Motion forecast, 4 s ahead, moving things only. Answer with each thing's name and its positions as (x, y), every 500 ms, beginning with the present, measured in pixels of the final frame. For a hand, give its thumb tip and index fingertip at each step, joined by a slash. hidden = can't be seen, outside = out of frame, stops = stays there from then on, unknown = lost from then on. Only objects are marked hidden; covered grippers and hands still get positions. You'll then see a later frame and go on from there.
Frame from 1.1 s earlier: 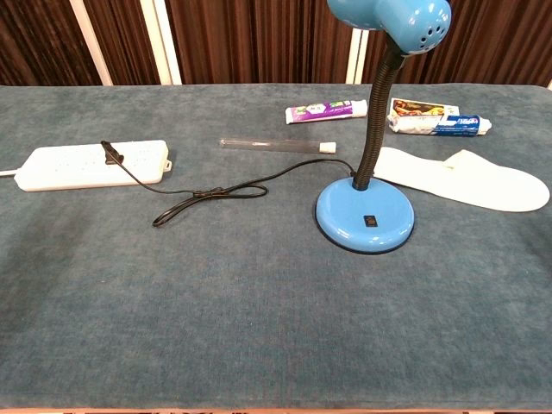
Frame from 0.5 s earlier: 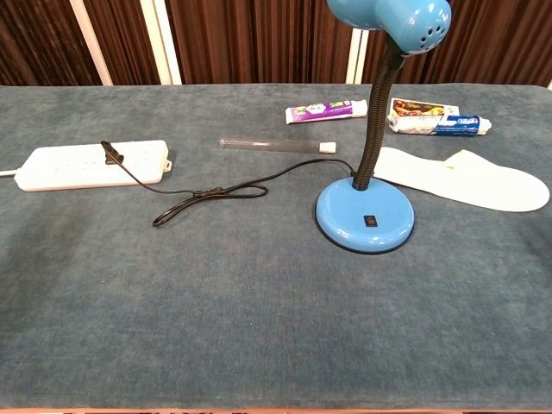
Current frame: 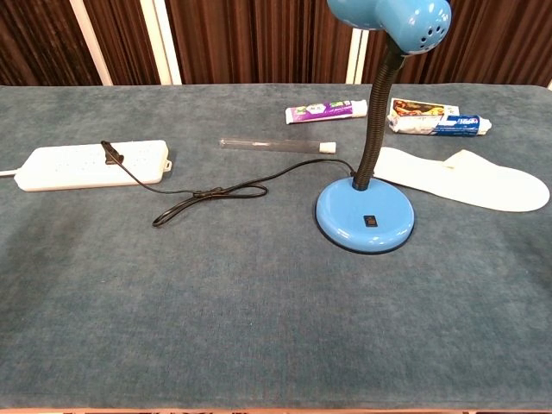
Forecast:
five-fingered robot hand: outside outside (454, 241)/(412, 173) (400, 259)/(364, 198) (399, 266)/(365, 212) (403, 270)/(369, 221) (406, 274)/(369, 222) (418, 263)/(382, 206) outside

